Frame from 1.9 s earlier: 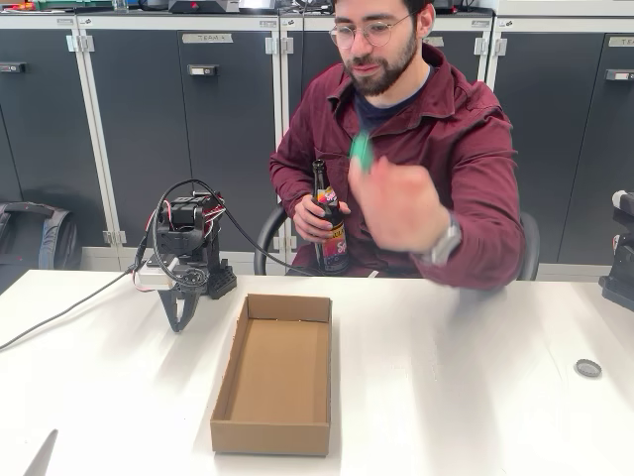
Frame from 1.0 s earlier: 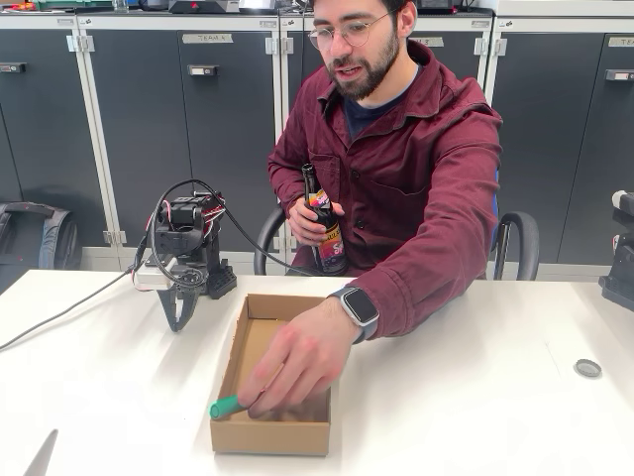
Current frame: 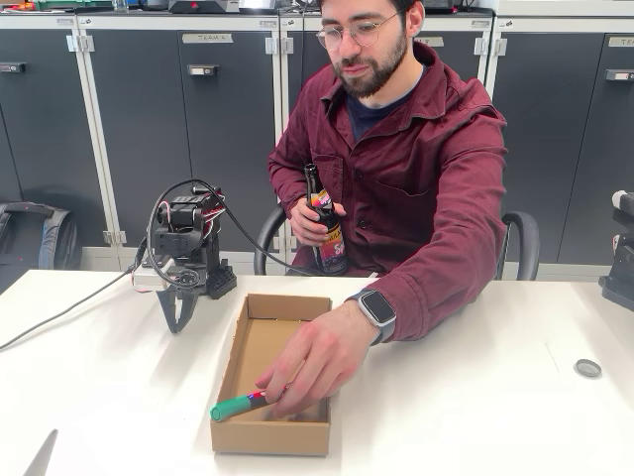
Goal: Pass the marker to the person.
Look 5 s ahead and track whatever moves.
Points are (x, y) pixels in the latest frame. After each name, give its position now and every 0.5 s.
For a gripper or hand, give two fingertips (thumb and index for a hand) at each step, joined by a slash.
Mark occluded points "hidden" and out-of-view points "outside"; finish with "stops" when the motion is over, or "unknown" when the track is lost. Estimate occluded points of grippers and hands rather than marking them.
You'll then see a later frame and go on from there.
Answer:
green-capped marker: (259, 400) (260, 400) (260, 400) (260, 400) (260, 400) (263, 403) (263, 402) (263, 400) (275, 399) stops
dark glass soda bottle: (325, 224) (325, 224) (326, 224) (327, 223) (328, 222) (328, 222) (328, 222) (330, 216) (333, 201) (335, 182) (340, 169)
hand on the left: (345, 214)/(319, 218) (345, 214)/(319, 218) (346, 214)/(321, 217) (347, 213)/(322, 217) (349, 212)/(324, 215) (349, 212)/(323, 215) (349, 212)/(323, 215) (345, 203)/(328, 206) (347, 181)/(328, 187) (357, 165)/(337, 167) (317, 154)/(294, 160)
hand on the right: (257, 384)/(269, 399) (269, 352)/(277, 357) (333, 235)/(337, 241) (397, 118)/(397, 125) (413, 68)/(413, 78) (446, 139)/(427, 152) (402, 212)/(371, 235) (329, 153)/(320, 172) (325, 161)/(311, 179) (334, 161)/(317, 178) (335, 160)/(318, 173)
gripper: (174, 334)/(174, 334) (186, 302)/(186, 302) (186, 349)/(187, 349) (200, 372)/(201, 372) (211, 389)/(214, 390) (220, 405)/(226, 407) (231, 401)/(242, 404) (235, 404)/(249, 406) (248, 409)/(264, 412) (249, 414)/(263, 418) (250, 417)/(262, 420)

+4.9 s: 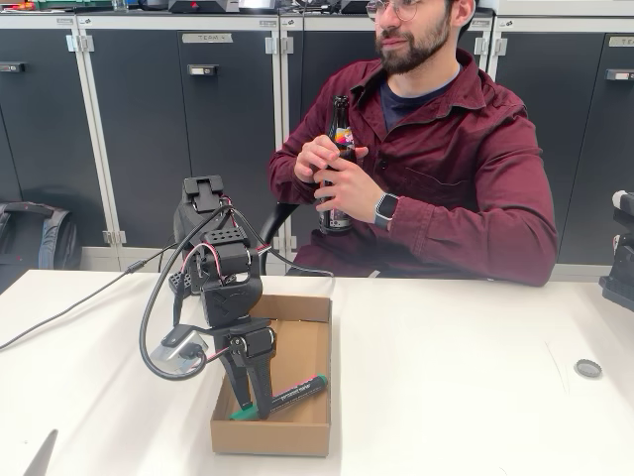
green-capped marker: (278, 400) (278, 401) (276, 395) (280, 369) (263, 391) (263, 391) (265, 392) (267, 379) (251, 350) (184, 312) (154, 298)
dark glass soda bottle: (338, 169) (351, 169) (362, 200) (356, 223) (353, 227) stops
hand on the left: (367, 151)/(339, 155) (121, 165)/(113, 179) (52, 184)/(57, 266) (54, 195)/(67, 279) (61, 192)/(67, 277) (63, 187)/(58, 275) (52, 186)/(37, 275) (35, 189)/(32, 269) (26, 189)/(29, 265) (24, 189)/(25, 265) (18, 195)/(16, 275)
hand on the right: (331, 162)/(315, 177) (352, 156)/(329, 157) (363, 187)/(343, 196) (359, 217)/(337, 225) (358, 220)/(336, 227) stops
gripper: (249, 417)/(263, 421) (249, 418)/(254, 420) (251, 404)/(257, 405) (260, 362)/(266, 361) (258, 341)/(259, 341) (256, 387)/(266, 389) (256, 405)/(270, 410) (261, 409)/(267, 411) (258, 350)/(265, 349) (149, 318)/(152, 316) (145, 308)/(145, 310)

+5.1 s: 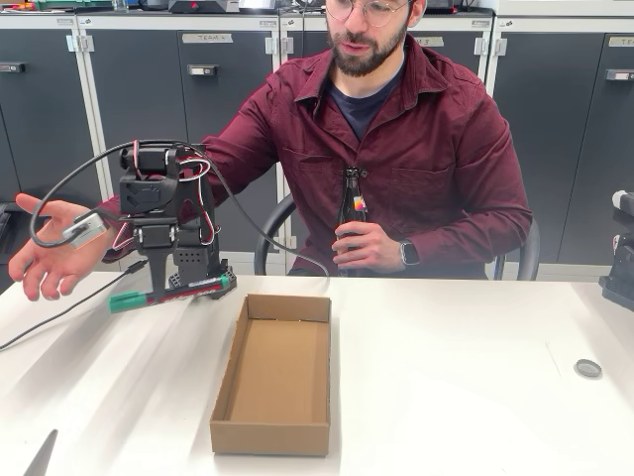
green-capped marker: (169, 294) (152, 281) (130, 283) (126, 276) (124, 267) (119, 260) (115, 244) (112, 225) (110, 210) (112, 210) (111, 198)
hand on the left: (17, 197)/(15, 279) (7, 183)/(1, 261) (17, 205)/(17, 290) (18, 216)/(30, 293) (29, 230)/(42, 290) (50, 250)/(54, 291) (50, 229)/(53, 275) (46, 197)/(48, 254) (42, 170)/(44, 236) (45, 165)/(45, 225) (50, 160)/(48, 218)
gripper: (159, 302)/(159, 304) (141, 288)/(141, 291) (120, 292)/(119, 296) (121, 279)/(120, 282) (126, 273)/(126, 277) (118, 268)/(118, 271) (99, 252)/(98, 254) (93, 227)/(92, 228) (99, 214)/(98, 214) (103, 216)/(103, 216) (99, 202)/(98, 201)

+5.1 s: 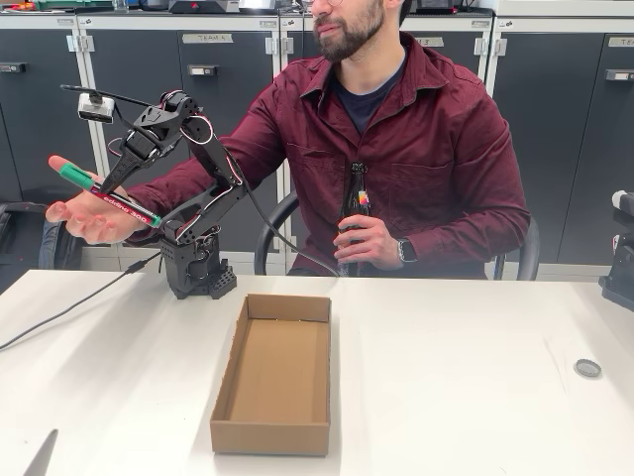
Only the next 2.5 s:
green-capped marker: (110, 195) (102, 195) (90, 200) (78, 205) (72, 203) (88, 179)
hand on the left: (51, 159)/(49, 217) (57, 154)/(52, 211) (43, 163)/(38, 209) (29, 171)/(24, 207) (24, 176)/(18, 201) (55, 161)/(41, 182)
gripper: (99, 199)/(99, 198) (91, 198)/(90, 197) (84, 202)/(83, 201) stops

